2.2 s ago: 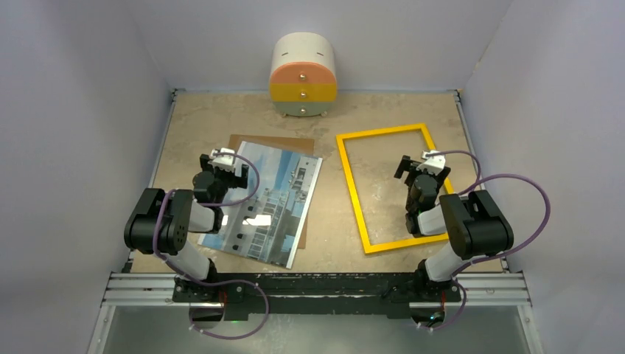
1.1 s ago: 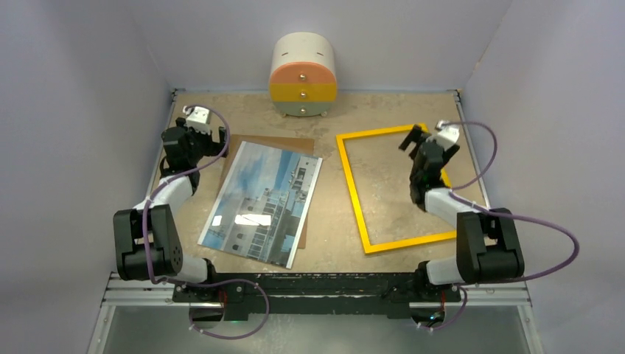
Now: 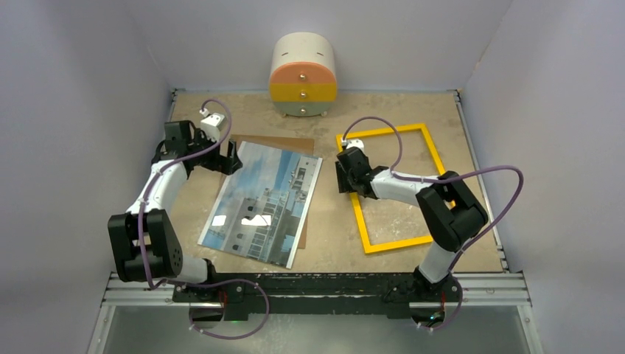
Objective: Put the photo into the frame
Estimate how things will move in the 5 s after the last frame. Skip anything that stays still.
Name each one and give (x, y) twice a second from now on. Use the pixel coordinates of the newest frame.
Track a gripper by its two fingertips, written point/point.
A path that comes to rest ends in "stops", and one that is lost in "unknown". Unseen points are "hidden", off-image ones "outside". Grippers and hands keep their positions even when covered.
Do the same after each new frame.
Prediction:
yellow wooden picture frame: (396, 187) (391, 188) (359, 173) (340, 168) (330, 167) (338, 167) (345, 166) (348, 166) (357, 167) (357, 169) (345, 175)
photo of building and sky: (264, 202) (264, 202) (264, 202) (264, 202) (264, 202) (264, 202) (264, 202) (264, 202) (264, 202) (261, 203) (250, 203)
clear plastic sheet: (264, 202) (264, 202) (264, 202) (264, 202) (264, 202) (264, 202) (264, 202) (264, 202) (264, 202) (261, 203) (250, 203)
robot's left gripper: (219, 155)/(242, 164) (225, 159)/(247, 168) (231, 154)/(252, 164) (236, 139)/(257, 152) (256, 122)/(276, 139) (310, 108)/(328, 130) (314, 109)/(334, 129) (322, 107)/(341, 128) (330, 106)/(350, 126) (302, 146)/(319, 169) (278, 150)/(295, 172)
robot's right gripper: (344, 185)/(359, 182) (341, 182)/(346, 182) (317, 140)/(321, 141) (307, 133)/(311, 136) (317, 124)/(318, 127) (337, 119)/(344, 133) (351, 120)/(364, 128) (352, 120)/(368, 127) (361, 128)/(372, 132) (383, 146)/(390, 148) (380, 160)/(386, 162)

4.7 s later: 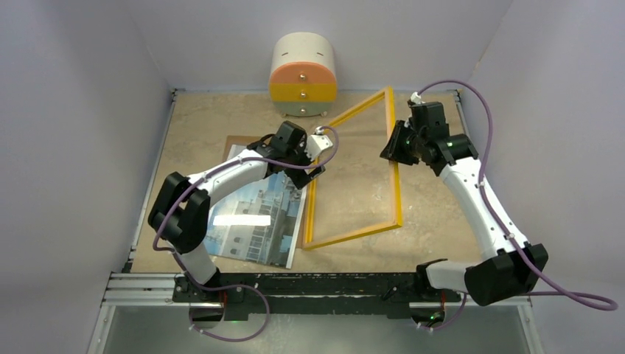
yellow wooden picture frame: (352, 172) (340, 178) (335, 188) (335, 191) (337, 193) (347, 195) stops
photo of building and sky: (258, 203) (243, 203) (235, 202) stops
brown backing board: (262, 191) (245, 190) (240, 189) stops
clear plastic sheet: (258, 203) (243, 203) (235, 202) stops
robot's left gripper: (293, 157)/(308, 180) (268, 156)/(285, 177) (264, 164)/(279, 186) (264, 162)/(279, 184) (269, 162)/(282, 186) (279, 169)/(291, 194) (271, 146)/(288, 168) (172, 138)/(196, 146) (172, 177)/(194, 185) (171, 172)/(193, 181) (172, 170)/(193, 180)
robot's right gripper: (383, 155)/(389, 157) (378, 171)/(384, 172) (379, 193)/(385, 194) (379, 198)/(385, 199) (374, 194)/(390, 196) (385, 188)/(401, 191) (368, 157)/(388, 161) (281, 153)/(300, 154) (274, 161)/(291, 162) (281, 152)/(296, 154) (275, 150)/(287, 154)

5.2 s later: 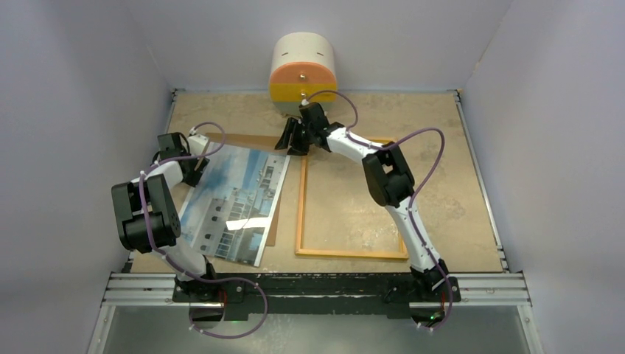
clear plastic sheet: (234, 200) (233, 198) (232, 198) (238, 196) (287, 187) (306, 192) (306, 194) (306, 194) (305, 193) (305, 188) (311, 179)
robot's left gripper: (172, 170)/(193, 180) (172, 169)/(193, 180) (173, 170)/(194, 181) (174, 172)/(196, 184) (184, 152)/(208, 168) (234, 152)/(251, 173) (231, 152)/(248, 173) (232, 154)/(248, 175) (233, 158)/(249, 179) (234, 157)/(250, 179) (239, 149)/(255, 171)
robot's right gripper: (276, 149)/(287, 153) (274, 142)/(284, 146) (269, 147)/(276, 152) (270, 151)/(270, 151) (346, 139)/(346, 139) (359, 158)/(375, 162) (359, 170)/(380, 181) (336, 195)/(351, 208) (330, 196)/(337, 206) (325, 184)/(326, 189) (346, 163)/(346, 163)

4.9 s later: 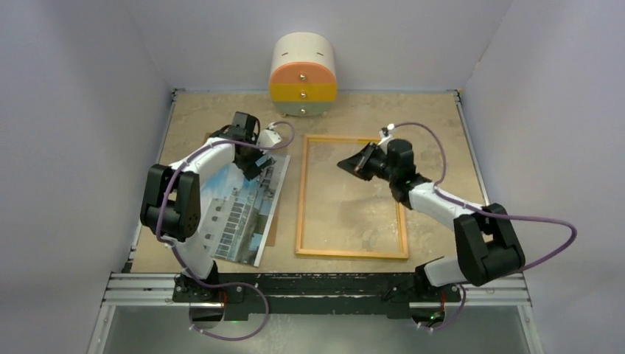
clear plastic sheet: (309, 178) (327, 186) (341, 189) (348, 193) (346, 195) (341, 193) (337, 181) (334, 172) (334, 181) (338, 189) (341, 192)
robot's left gripper: (237, 153)/(253, 175) (254, 151)/(270, 171) (285, 159)/(300, 178) (292, 164)/(307, 183) (290, 167)/(303, 186) (284, 163)/(298, 184) (261, 127)/(280, 145) (231, 140)/(254, 154) (232, 152)/(253, 166) stops
robot's right gripper: (339, 164)/(339, 164) (368, 181)/(368, 181) (389, 182)/(389, 182) (387, 192)/(387, 192) (385, 197)/(385, 197) (379, 197)/(379, 197) (372, 175)/(372, 175) (365, 153)/(365, 153) (362, 173)/(362, 173) (367, 182)/(367, 182) (373, 187)/(373, 187)

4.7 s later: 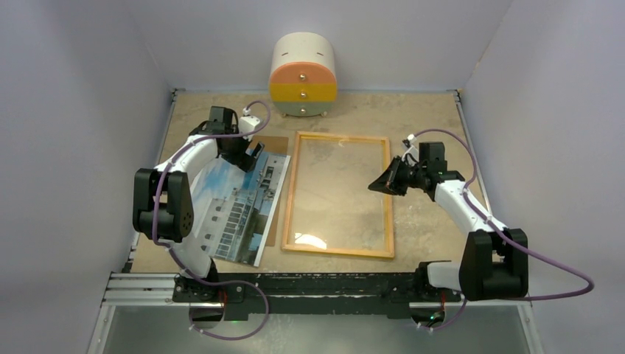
robot's left gripper: (232, 154)/(254, 168) (233, 156)/(254, 170) (238, 158)/(258, 173) (243, 160)/(263, 175) (245, 162)/(265, 178) (255, 164)/(273, 182) (261, 170)/(278, 189) (265, 171)/(281, 189) stops
robot's right gripper: (370, 186)/(370, 186) (374, 186)/(374, 186) (372, 177)/(372, 177) (368, 170)/(368, 170) (366, 169)/(366, 169) (364, 171)/(364, 171) (363, 170)/(363, 170) (364, 173)/(364, 173) (365, 176)/(365, 176) (366, 181)/(366, 181) (368, 184)/(368, 184)

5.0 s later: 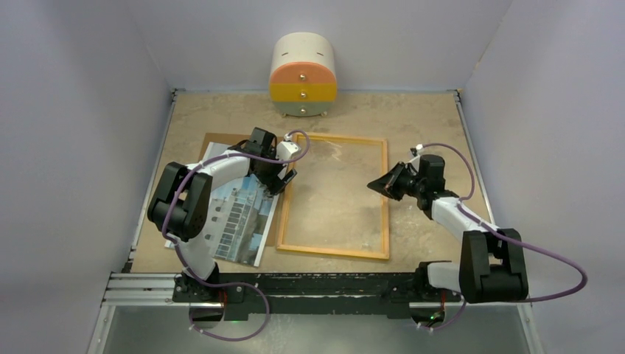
clear plastic sheet: (336, 192) (336, 193) (335, 193) (334, 191) (332, 187) (328, 182) (326, 181) (326, 182) (328, 186) (329, 190) (330, 192)
robot's right gripper: (368, 185)/(368, 185) (364, 187)/(371, 192) (366, 186)/(375, 192) (359, 189)/(369, 195) (354, 175)/(356, 178) (345, 170)/(346, 172) (341, 168)/(342, 170) (341, 170)/(343, 173) (342, 178)/(349, 184) (342, 181)/(354, 188) (346, 188)/(361, 196)

